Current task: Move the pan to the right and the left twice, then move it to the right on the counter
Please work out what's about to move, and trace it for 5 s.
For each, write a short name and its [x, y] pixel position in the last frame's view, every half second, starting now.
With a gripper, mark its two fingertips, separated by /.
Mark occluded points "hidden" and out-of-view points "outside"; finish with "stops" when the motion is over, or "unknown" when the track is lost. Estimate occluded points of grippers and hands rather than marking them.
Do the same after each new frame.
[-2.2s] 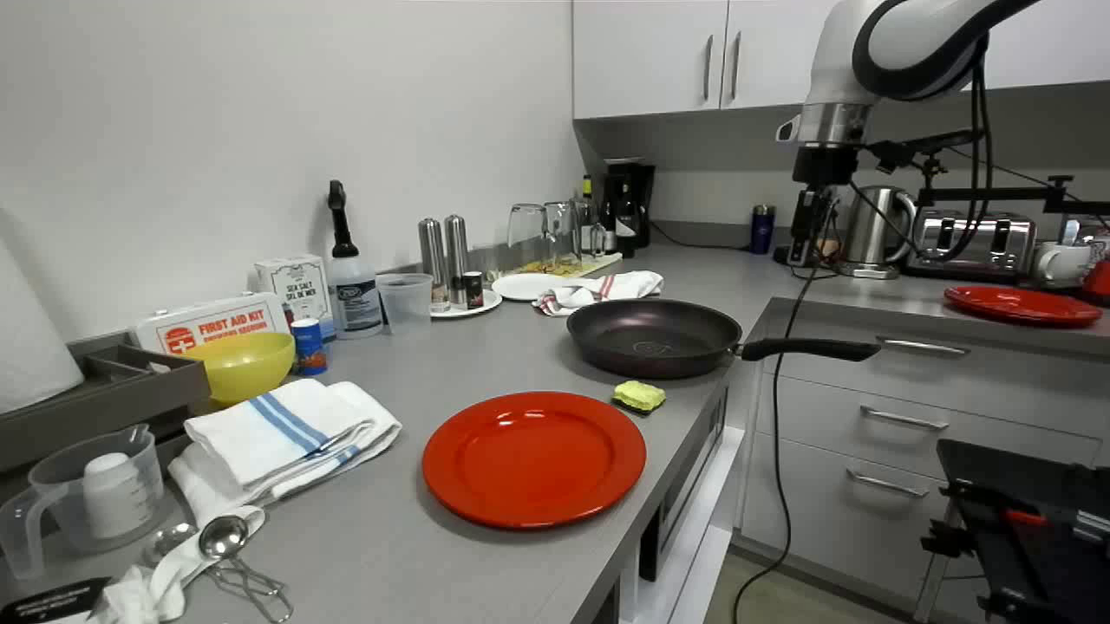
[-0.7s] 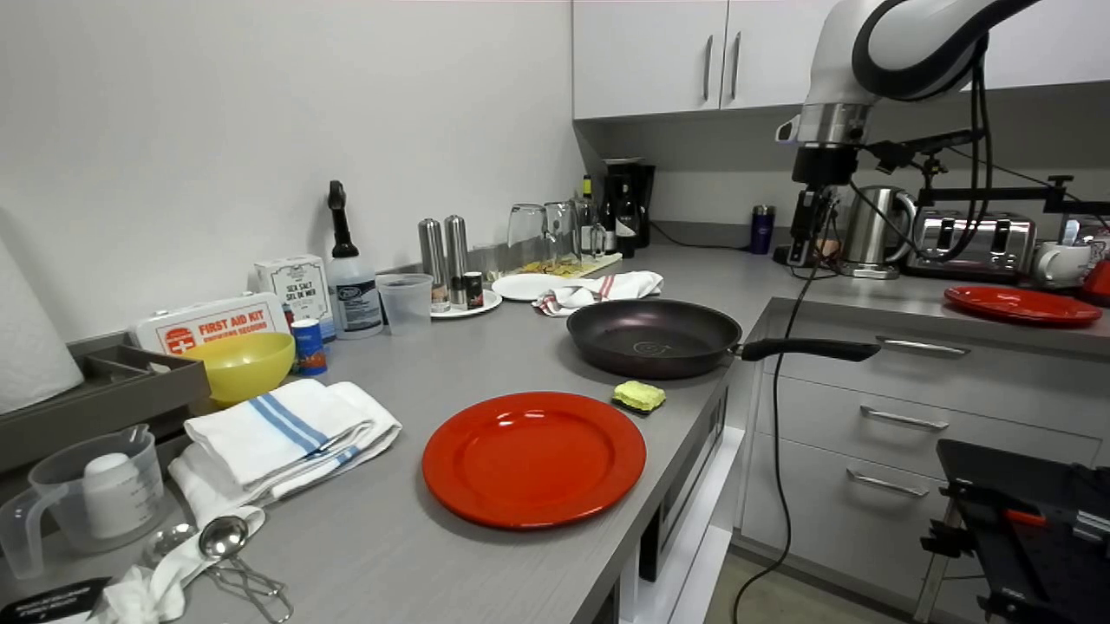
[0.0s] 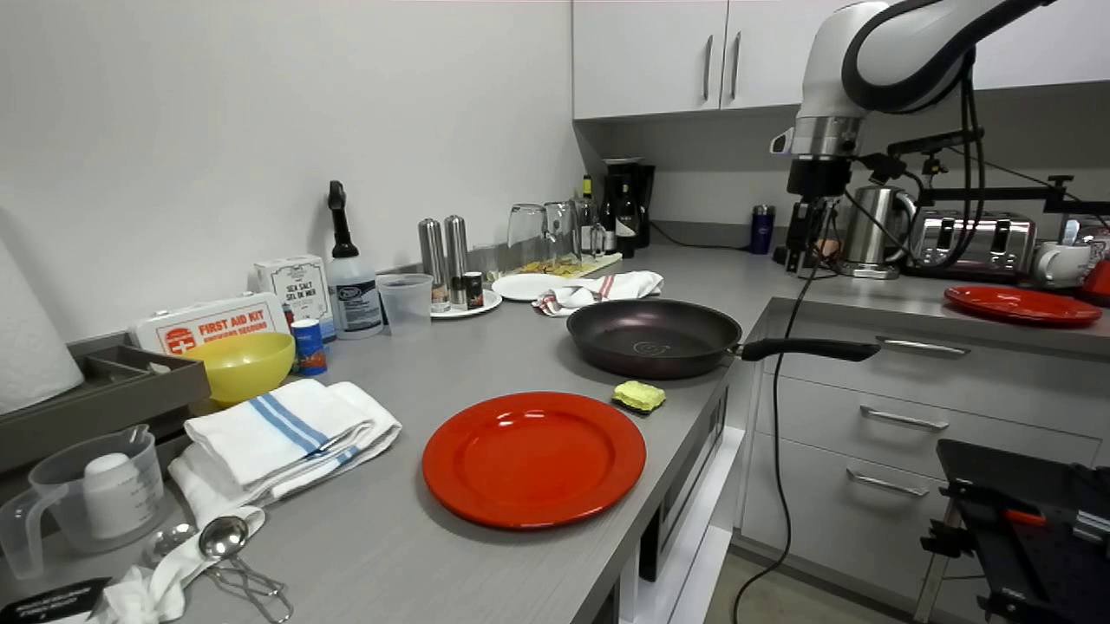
black frying pan: [676, 340] [676, 340] [676, 340] [676, 340] [676, 340] [676, 340] [676, 340] [676, 340] [674, 341] [664, 336] [650, 319]
gripper: [802, 266]/[792, 276] [810, 283]/[800, 294] [835, 279]/[825, 289] [857, 294]/[850, 305] [859, 316]/[864, 329] [837, 328]/[842, 345] [826, 341]/[829, 360] [820, 352]/[821, 363] [819, 353]/[818, 359] [813, 348]/[813, 354] [775, 289]/[773, 294]

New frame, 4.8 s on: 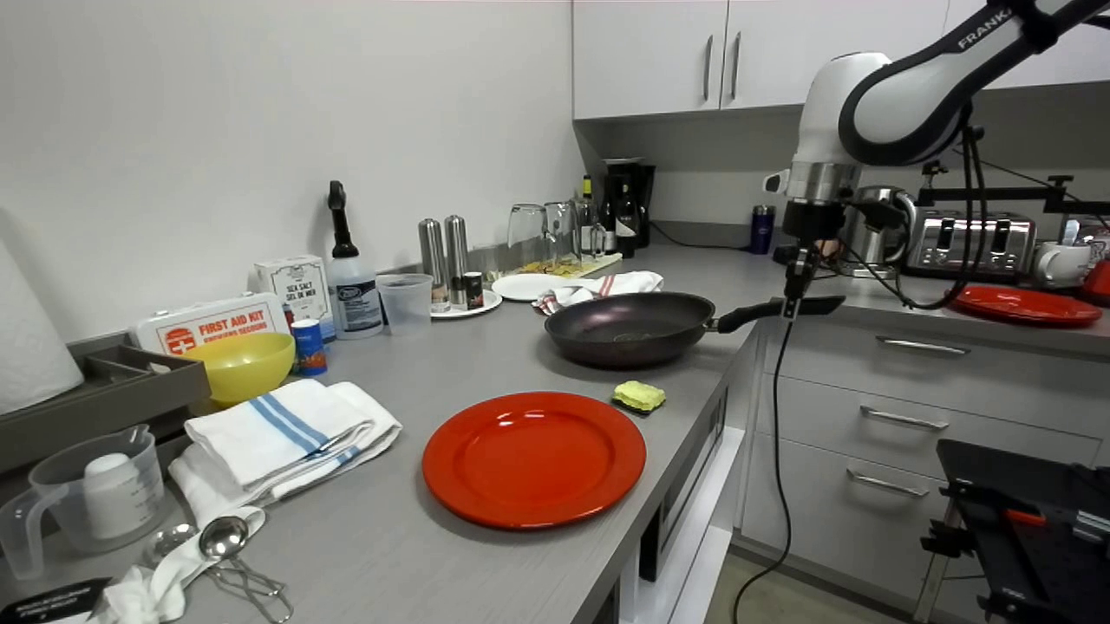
black frying pan: [652, 328] [647, 306] [650, 301] [658, 296] [667, 291] [687, 284] [700, 283] [706, 285] [711, 287] stops
gripper: [789, 315]/[788, 320] [768, 273]/[765, 277] [766, 265]/[762, 268] [770, 259]/[765, 261] [773, 256]/[767, 258] [791, 251]/[782, 252] [802, 251]/[792, 252] [790, 274]/[779, 275] [791, 293]/[780, 295] [791, 305]/[779, 307] [789, 306]/[778, 308]

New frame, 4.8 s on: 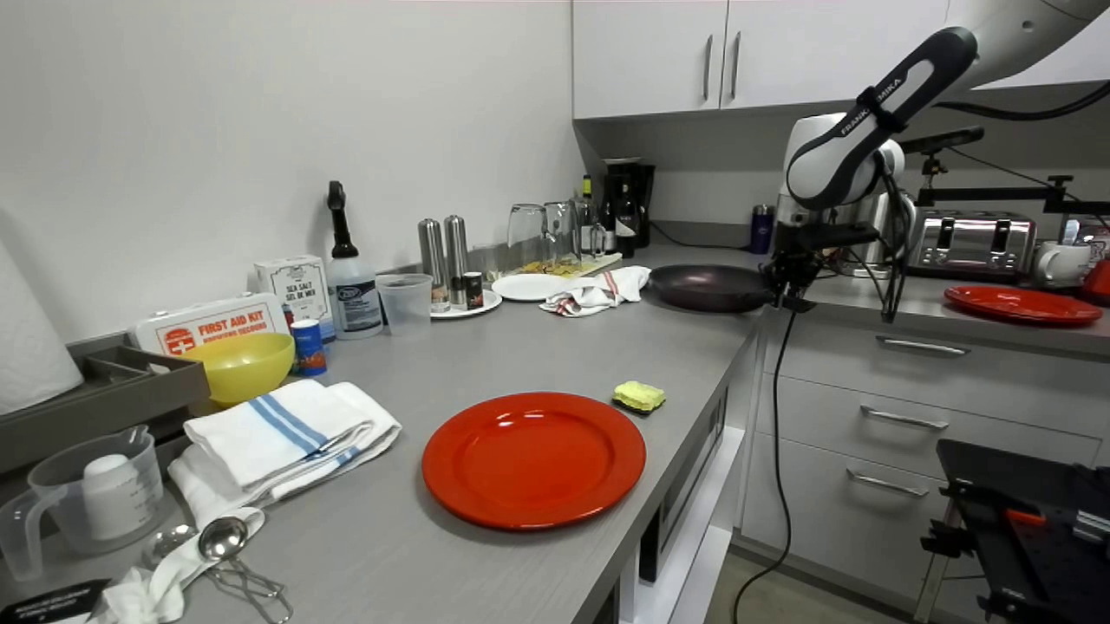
gripper: [790, 306]/[778, 308] [791, 306]/[775, 308] [799, 301]/[768, 306] [793, 277]/[756, 281] [803, 257]/[766, 261] [826, 258]/[788, 263] [831, 263]/[793, 268] [822, 275]/[785, 281] [815, 290]/[779, 297] [806, 293]/[769, 298] [797, 292]/[759, 295]

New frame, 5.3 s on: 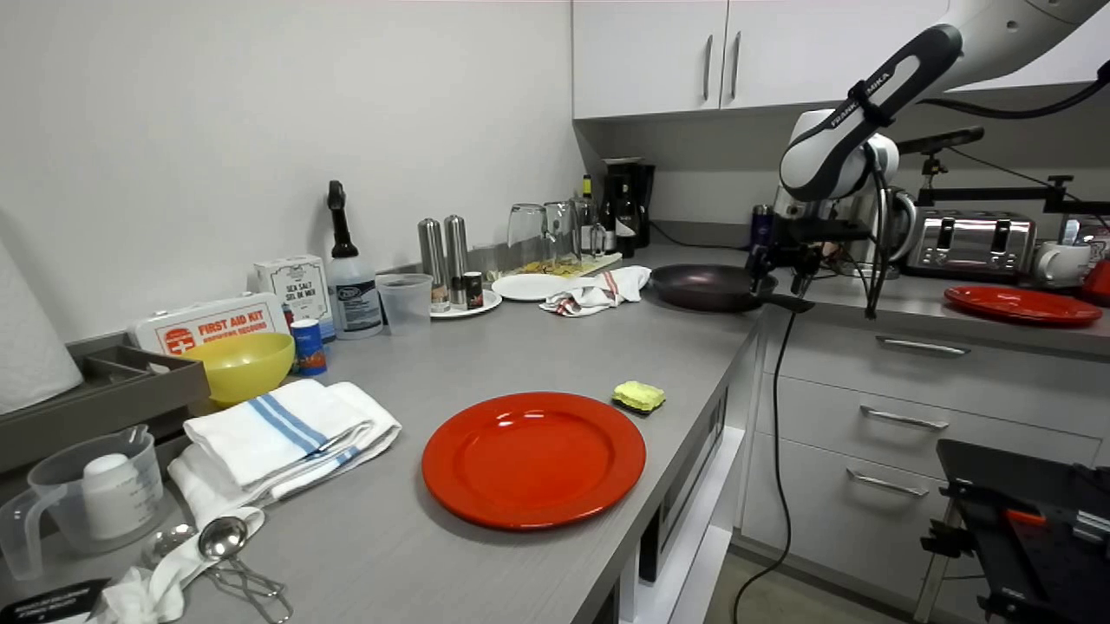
black frying pan: [718, 289] [718, 289] [718, 289] [718, 289] [716, 289] [714, 288] [705, 281] [693, 275] [674, 280] [654, 287] [641, 293]
gripper: [794, 293]/[757, 295] [793, 297]/[757, 301] [793, 298]/[759, 303] [781, 302]/[763, 305] [777, 303]/[766, 305] [775, 302]/[764, 304] [765, 274]/[754, 275] [761, 253]/[750, 254] [749, 256]/[740, 257] [734, 266]/[726, 267] [727, 270]/[721, 271]

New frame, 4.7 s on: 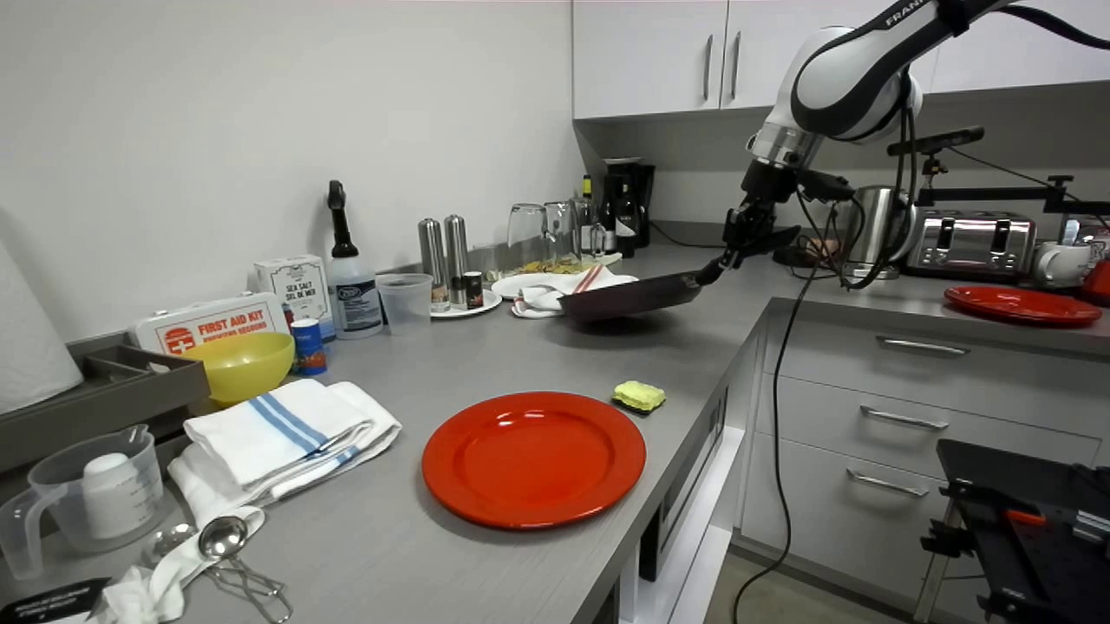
black frying pan: [647, 289] [639, 294] [630, 299] [623, 305] [624, 325] [626, 340] [626, 343] [617, 341] [608, 336] stops
gripper: [733, 268]/[725, 269] [723, 269]/[718, 270] [717, 263]/[713, 264] [721, 270]/[717, 270] [731, 309]/[728, 312] [741, 342]/[739, 347] [742, 349]/[741, 354] [731, 346]/[728, 352] [714, 343]/[711, 348] [711, 340]/[707, 346] [713, 332]/[705, 343]

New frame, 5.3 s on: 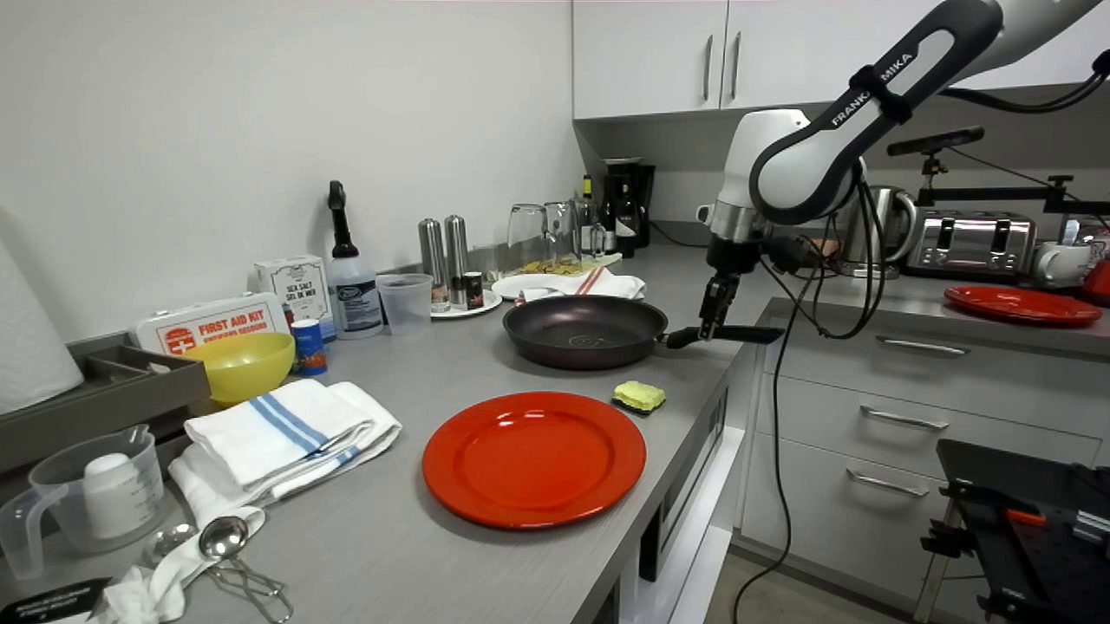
black frying pan: [604, 333] [604, 333] [604, 333] [604, 333] [604, 333] [604, 333] [604, 333] [604, 333] [604, 333] [605, 324] [607, 309]
gripper: [717, 325]/[705, 340] [714, 316]/[706, 337] [706, 321]/[701, 344] [697, 315]/[689, 337] [681, 318]/[671, 339] [682, 322]/[672, 343] [694, 327]/[684, 348] [690, 341]/[685, 352] [690, 343]/[685, 352] [691, 336]/[687, 345] [695, 270]/[691, 275]

